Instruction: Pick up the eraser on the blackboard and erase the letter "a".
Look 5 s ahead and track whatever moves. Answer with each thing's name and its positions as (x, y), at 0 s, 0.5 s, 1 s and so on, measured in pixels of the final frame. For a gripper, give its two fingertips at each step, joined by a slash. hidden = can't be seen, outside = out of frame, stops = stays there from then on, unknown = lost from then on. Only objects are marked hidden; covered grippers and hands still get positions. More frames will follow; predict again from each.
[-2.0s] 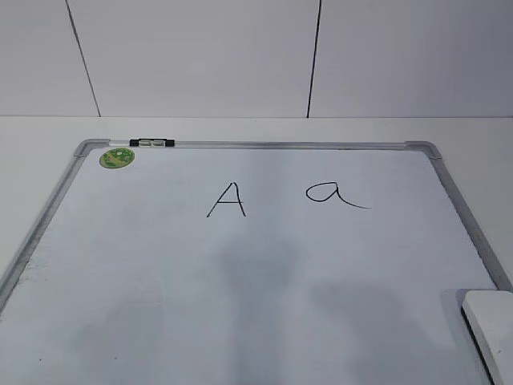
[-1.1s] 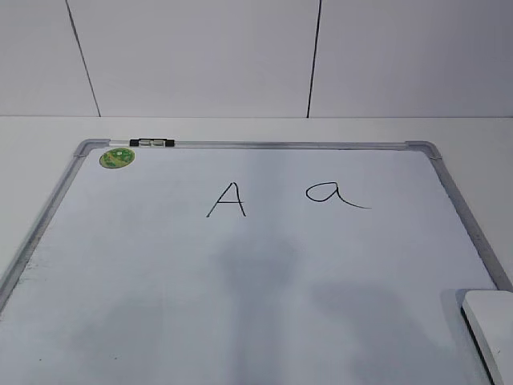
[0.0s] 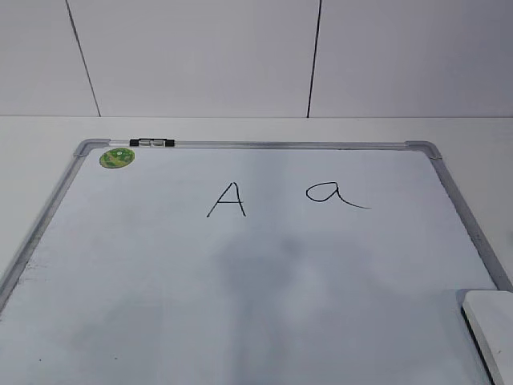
robot's right gripper: outside outside outside outside outside outside outside outside outside (505, 350)/outside (496, 362)/outside

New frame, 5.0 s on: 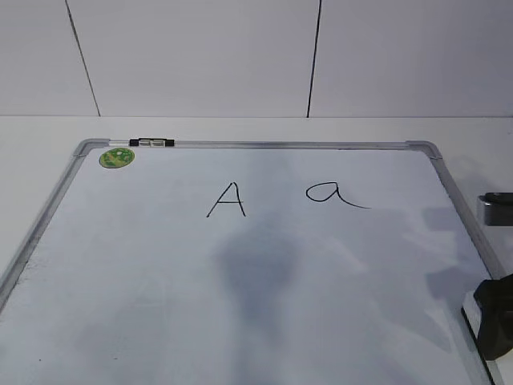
white eraser: (508, 343) (508, 343) (508, 344) (507, 344) (508, 346) (508, 348) (510, 338) (511, 306) (511, 273) (511, 248) (511, 243)
robot's left gripper: outside outside outside outside outside outside outside outside outside outside outside/(11, 193)
robot's right gripper: (495, 363)/outside (484, 362)/outside (486, 363)/outside (487, 363)/outside (489, 366)/outside (491, 371)/outside (493, 350)/outside (503, 339)/outside (505, 270)/outside (504, 252)/outside (501, 249)/outside

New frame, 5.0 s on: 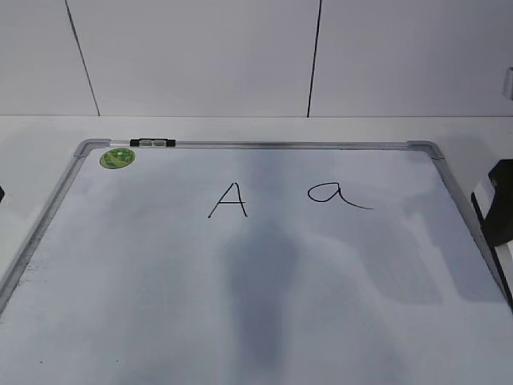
white eraser: (511, 243) (511, 243) (510, 243) (509, 242) (509, 242) (508, 241) (507, 241) (507, 241) (491, 233) (407, 204) (370, 196)
robot's left gripper: outside/(7, 196) (22, 216)/(44, 217) (36, 228)/(50, 229) (33, 228)/(47, 229) (35, 227)/(49, 228) (35, 226)/(49, 227) (38, 233)/(53, 234) (45, 237)/(52, 237) stops
robot's right gripper: (502, 250)/outside (497, 250)/outside (494, 250)/outside (494, 250)/outside (493, 249)/outside (492, 248)/outside (491, 247)/outside (490, 247)/outside (471, 239)/outside (381, 201)/(424, 196) (340, 192)/(377, 188)

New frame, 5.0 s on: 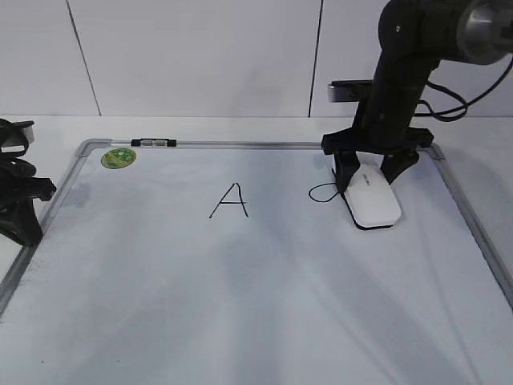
white eraser: (367, 195) (351, 200) (367, 196) (383, 192) (378, 192) (318, 209) (342, 175) (455, 215) (472, 224) (475, 229) (474, 239)
robot's right gripper: (340, 192)/(376, 188) (320, 202)/(356, 195) (289, 215)/(326, 204) (355, 191)/(393, 188) (351, 192)/(388, 187) (289, 215)/(324, 204) (306, 174)/(344, 162) (417, 214)/(465, 205) (458, 226)/(507, 224) (449, 231)/(497, 229) (446, 233)/(493, 232)

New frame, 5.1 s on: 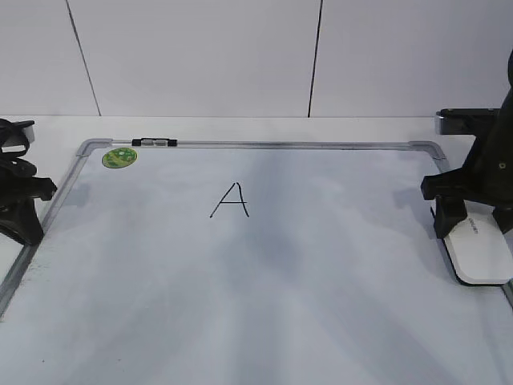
white eraser: (473, 242) (464, 239) stops
robot's left gripper: (47, 237)/(50, 237) (44, 237)/(47, 237) (44, 237)/(47, 237) (36, 233)/(52, 234) (15, 179)/(38, 180) outside outside outside stops
robot's right gripper: (444, 237)/(491, 236) (434, 236)/(487, 234) (438, 220)/(493, 217) (453, 223)/(508, 219) (465, 209)/outside outside outside outside outside stops

